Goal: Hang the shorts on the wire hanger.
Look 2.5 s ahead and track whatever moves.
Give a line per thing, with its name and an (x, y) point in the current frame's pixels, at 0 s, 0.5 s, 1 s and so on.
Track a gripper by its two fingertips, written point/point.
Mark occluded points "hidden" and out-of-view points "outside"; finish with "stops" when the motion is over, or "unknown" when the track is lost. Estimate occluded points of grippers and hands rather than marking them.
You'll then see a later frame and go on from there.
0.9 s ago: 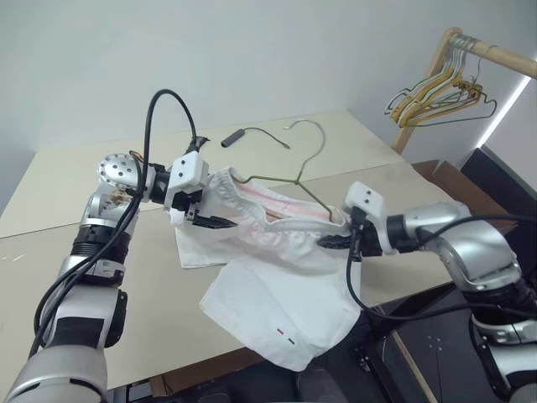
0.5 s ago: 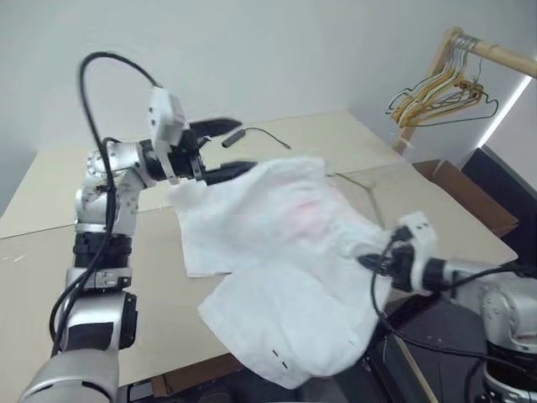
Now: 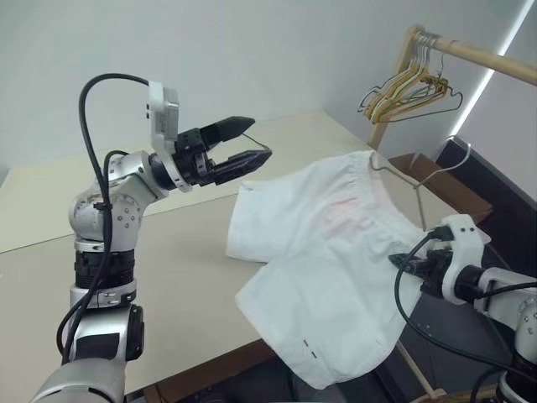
white shorts: (329, 259) (436, 209) (457, 224) (477, 239) (485, 250) (475, 259)
olive wire hanger: (414, 196) (528, 157) hidden hidden hidden hidden
left gripper: (255, 120)/(272, 152) (271, 107)/(296, 132) (270, 108)/(296, 135) (270, 109)/(296, 139) (256, 119)/(284, 148) (225, 147)/(255, 173)
right gripper: (388, 258)/(392, 255) (477, 207)/(481, 204) (494, 212)/(498, 209) (511, 217)/(514, 213) (511, 180)/(525, 179) (480, 99)/(522, 105)

